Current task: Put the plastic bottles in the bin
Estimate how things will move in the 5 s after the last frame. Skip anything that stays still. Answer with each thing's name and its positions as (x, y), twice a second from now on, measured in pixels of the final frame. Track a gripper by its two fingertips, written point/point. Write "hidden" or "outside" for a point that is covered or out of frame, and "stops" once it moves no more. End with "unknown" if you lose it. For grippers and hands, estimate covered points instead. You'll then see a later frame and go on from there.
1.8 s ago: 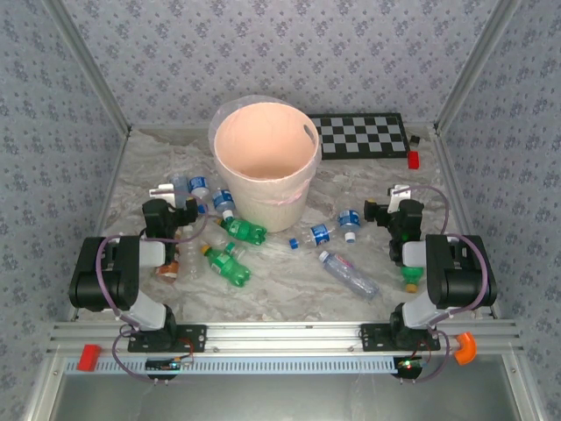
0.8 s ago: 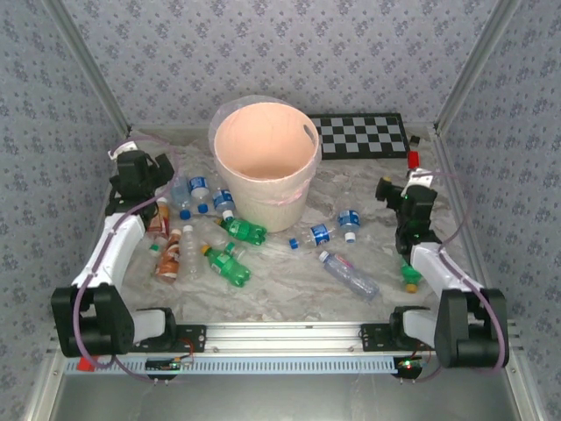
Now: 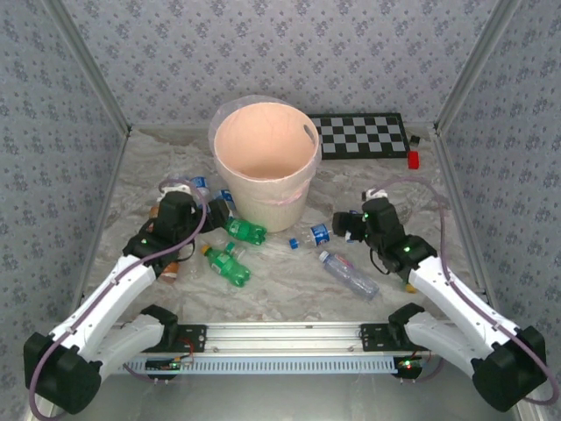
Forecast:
clear bottle with white cap: (350, 275) (349, 275) (348, 276) (339, 282) (344, 267) (355, 205) (312, 146) (279, 112) (268, 154) (261, 186) (261, 186)
robot's left gripper: (191, 215)/(220, 205) (204, 222)/(234, 219) (205, 221)/(234, 219) (202, 218)/(232, 216) (201, 214)/(231, 213) (194, 205)/(225, 204) (179, 200)/(213, 199) (171, 206)/(205, 205) (170, 206)/(205, 206) (176, 215)/(210, 212) (190, 242)/(220, 232)
robot's right gripper: (341, 216)/(372, 218) (328, 261)/(360, 255) (327, 277)/(357, 268) (323, 279)/(341, 269) (329, 265)/(345, 258) (343, 189)/(361, 186) (303, 102)/(320, 101) (265, 97)/(282, 95) (256, 101)/(289, 96) (268, 119)/(302, 113) (300, 160)/(333, 152)

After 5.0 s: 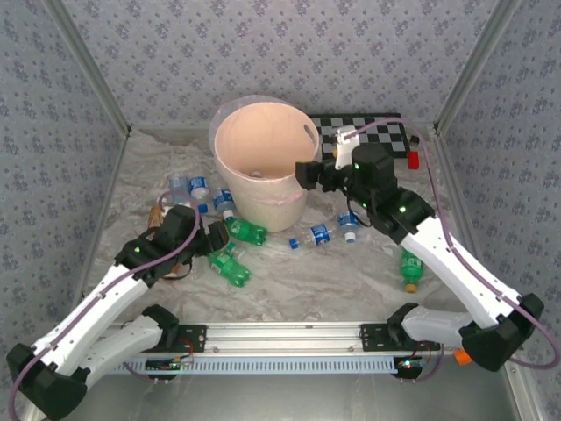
green bottle with yellow cap: (227, 267) (225, 267) (224, 268) (221, 268) (219, 259) (214, 232) (213, 179) (241, 130) (259, 156) (273, 166) (269, 175)
robot's left gripper: (191, 243)/(220, 232) (210, 266)/(232, 251) (212, 273)/(231, 258) (213, 274)/(229, 261) (210, 265)/(224, 254) (205, 238)/(220, 227) (202, 184)/(220, 177) (228, 134)/(247, 131) (238, 134)/(270, 129) (220, 142)/(255, 136) (170, 204)/(204, 192)
robot's right gripper: (301, 161)/(334, 153) (326, 189)/(359, 181) (333, 198)/(366, 193) (333, 198)/(365, 194) (334, 197)/(366, 194) (331, 198)/(362, 195) (326, 200)/(357, 197) (320, 201)/(351, 197) (320, 206)/(350, 200) (317, 208)/(348, 201) (313, 207)/(343, 199)

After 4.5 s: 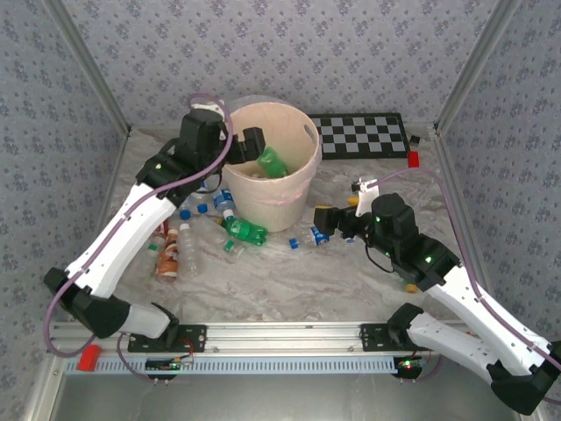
green bottle with yellow cap: (273, 166) (269, 175) (267, 181) stops
unlabelled clear bottle with white cap: (188, 251) (188, 251) (188, 251) (188, 251) (192, 249) (193, 248) (191, 239) (199, 198) (210, 151) (237, 126) (263, 155)
robot's left gripper: (221, 142)/(255, 136) (171, 202)/(205, 191) (167, 252)/(190, 237) (179, 263)/(197, 251) (183, 262)/(201, 251) (185, 262)/(203, 251) (185, 258)/(201, 248) (185, 226)/(201, 217) (196, 171)/(213, 165) (236, 139)/(254, 137) (239, 138)/(263, 136)

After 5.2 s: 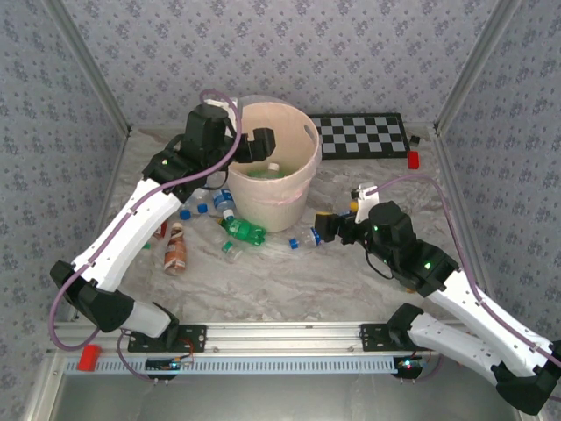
unlabelled clear bottle with white cap: (270, 176) (263, 172) (262, 171) (262, 171) (262, 171) (262, 171) (262, 171) (262, 171) (262, 171) (262, 171) (256, 173)
green bottle with yellow cap: (412, 264) (412, 264) (412, 264) (411, 264) (403, 264) (397, 264) (391, 258) (372, 226) (330, 167) (288, 130) (269, 159)
robot's left gripper: (234, 138)/(267, 136) (224, 144)/(258, 143) (201, 159)/(236, 161) (187, 181)/(222, 185) (181, 188)/(216, 191) (177, 193)/(212, 195) (168, 196)/(203, 196) (172, 197)/(206, 193) (175, 207)/(205, 201) (192, 215)/(222, 208) (191, 216)/(220, 213)
robot's right gripper: (319, 213)/(350, 206) (345, 213)/(379, 215) (399, 219)/(430, 237) (403, 231)/(430, 251) (396, 240)/(420, 256) (388, 246)/(410, 259) (384, 244)/(400, 254) (381, 210)/(395, 221) (333, 139)/(350, 142) (270, 107)/(290, 106) (246, 113)/(275, 110)

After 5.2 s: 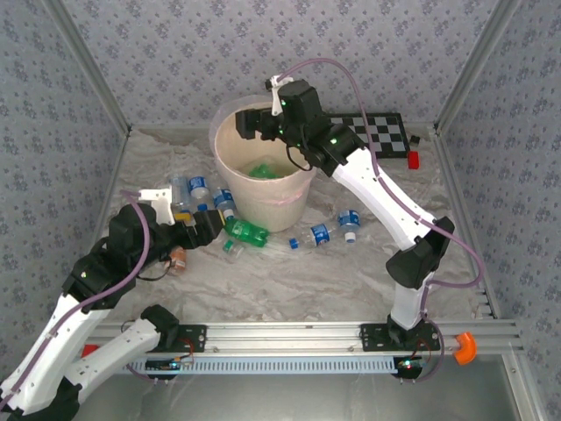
blue-label bottle with white cap: (348, 218) (348, 218) (348, 218) (348, 218) (349, 218) (358, 220) (366, 221) (372, 206) (351, 164) (308, 140) (275, 147)
robot's left gripper: (190, 216)/(220, 213) (191, 215)/(221, 212) (199, 208)/(228, 206) (220, 211)/(248, 213) (234, 218)/(263, 223) (232, 217)/(261, 222) (232, 217)/(262, 222) (220, 212)/(251, 214) (198, 207)/(230, 207) (181, 212)/(213, 211) (176, 217)/(208, 217)
robot's right gripper: (243, 116)/(277, 112) (265, 137)/(299, 133) (324, 172)/(356, 174) (345, 204)/(374, 213) (342, 207)/(367, 216) (350, 209)/(371, 217) (357, 214)/(374, 222) (365, 195)/(383, 204) (343, 155)/(364, 159) (286, 124)/(310, 123) (258, 122)/(282, 118)

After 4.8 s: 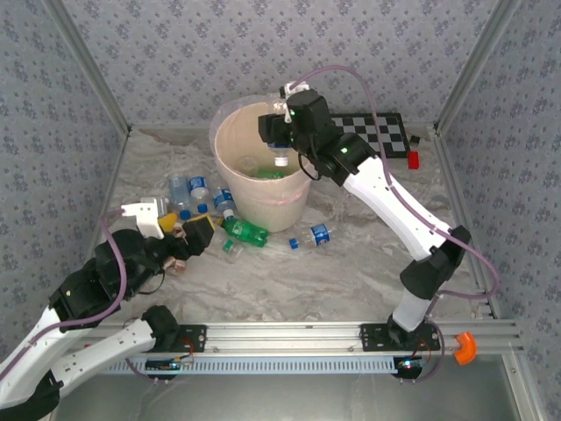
blue-label bottle with white cap: (280, 130) (268, 172) (261, 171) stops
blue-label bottle with blue cap: (316, 235) (316, 235) (316, 235) (316, 235) (316, 235) (316, 235) (317, 235) (321, 235) (325, 236) (343, 211) (338, 164)
robot's left gripper: (177, 216)/(209, 215) (177, 217)/(210, 218) (198, 217)/(230, 221) (215, 216)/(245, 222) (220, 216)/(251, 222) (220, 216)/(251, 222) (220, 216)/(251, 222) (220, 216)/(251, 222) (217, 216)/(248, 222) (199, 212)/(231, 213) (180, 212)/(212, 209)
robot's right gripper: (266, 120)/(290, 117) (245, 129)/(280, 121) (268, 141)/(304, 134) (322, 171)/(357, 172) (340, 208)/(368, 222) (330, 217)/(350, 233) (320, 223)/(337, 238) (316, 223)/(333, 236) (324, 222)/(336, 231) (346, 196)/(361, 203) (348, 143)/(365, 147)

